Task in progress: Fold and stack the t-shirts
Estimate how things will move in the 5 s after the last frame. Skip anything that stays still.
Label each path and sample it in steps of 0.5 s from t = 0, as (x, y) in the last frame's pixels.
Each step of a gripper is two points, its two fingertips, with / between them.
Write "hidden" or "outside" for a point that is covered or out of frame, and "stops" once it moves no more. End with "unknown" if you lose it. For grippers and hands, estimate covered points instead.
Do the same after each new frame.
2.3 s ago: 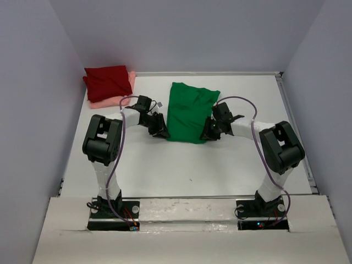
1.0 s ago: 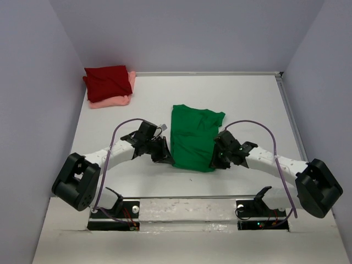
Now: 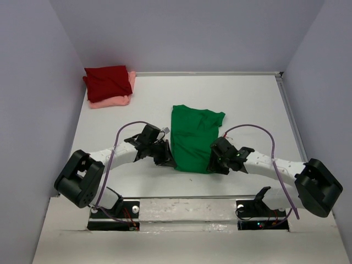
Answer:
green t-shirt: (195, 139) (196, 140) (196, 140) (196, 140) (197, 144) (196, 152) (196, 148) (197, 135) (201, 132) (200, 129) (200, 126)
robot's left gripper: (176, 165)/(176, 165) (177, 166)/(177, 166) (177, 166)/(177, 166) (178, 166)/(178, 166) (176, 166)/(176, 166) (175, 176)/(175, 176) (176, 147)/(176, 147) (187, 118)/(187, 118) (187, 114)/(187, 114) (186, 116)/(186, 116) (186, 125)/(186, 125)
robot's right gripper: (207, 169)/(214, 171) (209, 168)/(215, 170) (214, 170)/(216, 170) (215, 170)/(215, 170) (214, 175)/(214, 175) (213, 186)/(213, 186) (206, 168)/(206, 168) (226, 128)/(226, 128) (222, 127)/(222, 127) (220, 112)/(220, 112) (216, 102)/(216, 102)

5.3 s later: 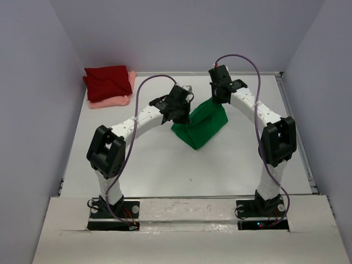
green t-shirt: (200, 124) (197, 122) (195, 123) (193, 124) (191, 123) (189, 123) (188, 124) stops
robot's left gripper: (189, 122)/(189, 122) (185, 122)/(185, 122) (183, 127)/(183, 127) (178, 131)/(178, 131) (171, 124)/(171, 124) (158, 118)/(172, 116) (175, 117)/(183, 117) (189, 116)/(193, 116) (174, 116)/(176, 116) (174, 121)/(175, 121) (175, 116)/(180, 116)
robot's right gripper: (220, 100)/(220, 100) (209, 97)/(209, 97) (194, 104)/(201, 102) (189, 106)/(200, 101) (195, 91)/(206, 87) (204, 117)/(204, 117) (201, 125)/(201, 125) (199, 126)/(199, 126) (201, 129)/(201, 129) (199, 124)/(199, 124) (191, 120)/(191, 120)

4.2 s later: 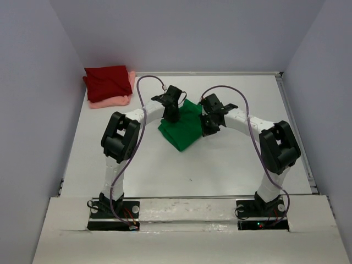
robot's left gripper: (174, 120)/(176, 120) (174, 119)/(176, 119) (179, 120)/(183, 119) (177, 125)/(182, 125) (177, 124)/(181, 123) (175, 123)/(179, 123) (166, 117)/(170, 116) (166, 127)/(170, 127) (165, 125)/(169, 124) (161, 110)/(173, 109) (163, 149)/(174, 144)
robot's right gripper: (203, 136)/(203, 136) (193, 116)/(193, 116) (188, 114)/(188, 114) (190, 105)/(190, 105) (195, 108)/(195, 108) (197, 94)/(197, 94) (196, 107)/(196, 107) (195, 108)/(195, 108) (195, 110)/(195, 110) (197, 97)/(206, 95) (212, 123)/(222, 121)

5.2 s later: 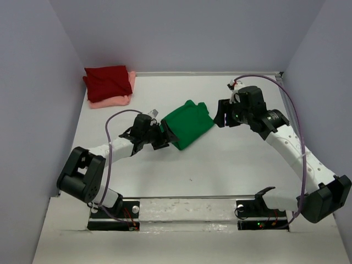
robot's left gripper: (169, 144)/(178, 139) (172, 143)/(181, 137) (163, 140)/(174, 134) (172, 134)/(180, 128) (156, 124)/(163, 117) (148, 122)/(156, 116) (153, 109)/(153, 109) (174, 124)/(174, 124) (181, 119)/(181, 119) (177, 115)/(177, 115) (176, 116)/(176, 116)
robot's right gripper: (213, 121)/(223, 119) (214, 122)/(224, 120) (213, 122)/(223, 120) (215, 119)/(225, 117) (215, 119)/(225, 117) (216, 124)/(216, 124) (203, 116)/(203, 116) (200, 110)/(200, 110) (200, 118)/(200, 118) (202, 124)/(202, 124) (201, 127)/(201, 127)

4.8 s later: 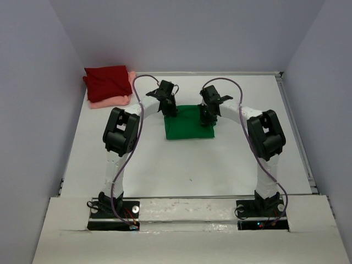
green t-shirt: (189, 122) (188, 124) (188, 125) (188, 125) (188, 125) (188, 125) (192, 125) (195, 125) (192, 124) (184, 118) (168, 104)
robot's left gripper: (176, 115)/(176, 115) (170, 116)/(172, 115) (159, 114)/(174, 109) (158, 133)/(168, 126) (163, 133)/(172, 125) (161, 129)/(171, 122) (171, 127)/(181, 121) (174, 129)/(180, 126) (177, 128)/(177, 128) (168, 117)/(168, 117) (158, 96)/(158, 96)
robot's right gripper: (202, 125)/(202, 125) (200, 127)/(200, 127) (204, 115)/(204, 115) (227, 101)/(227, 101) (230, 105)/(230, 105) (230, 104)/(230, 104) (230, 104)/(230, 104) (230, 103)/(230, 103) (232, 103)/(232, 103) (227, 115)/(227, 115) (222, 123)/(222, 123)

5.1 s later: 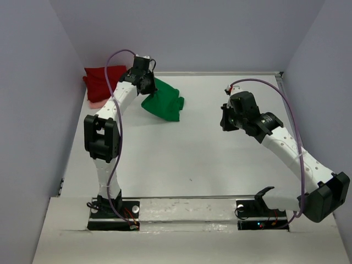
green t-shirt: (163, 100) (154, 94) (144, 86) (138, 82) (133, 80) (122, 73) (120, 69) (114, 70) (109, 73) (108, 75) (108, 75)
robot's left gripper: (155, 92)/(155, 92) (145, 86)/(145, 86) (134, 77)/(134, 77) (134, 76)/(134, 76) (130, 73)/(130, 73) (115, 63)/(115, 63) (112, 59)/(112, 59) (98, 59)/(98, 59) (94, 68)/(94, 68) (86, 70)/(89, 70) (87, 72)/(96, 70)
robot's right gripper: (221, 123)/(221, 123) (220, 125)/(220, 125) (218, 127)/(218, 127) (215, 130)/(215, 130) (216, 131)/(216, 131) (215, 134)/(215, 134) (214, 135)/(214, 135) (215, 136)/(215, 136) stops

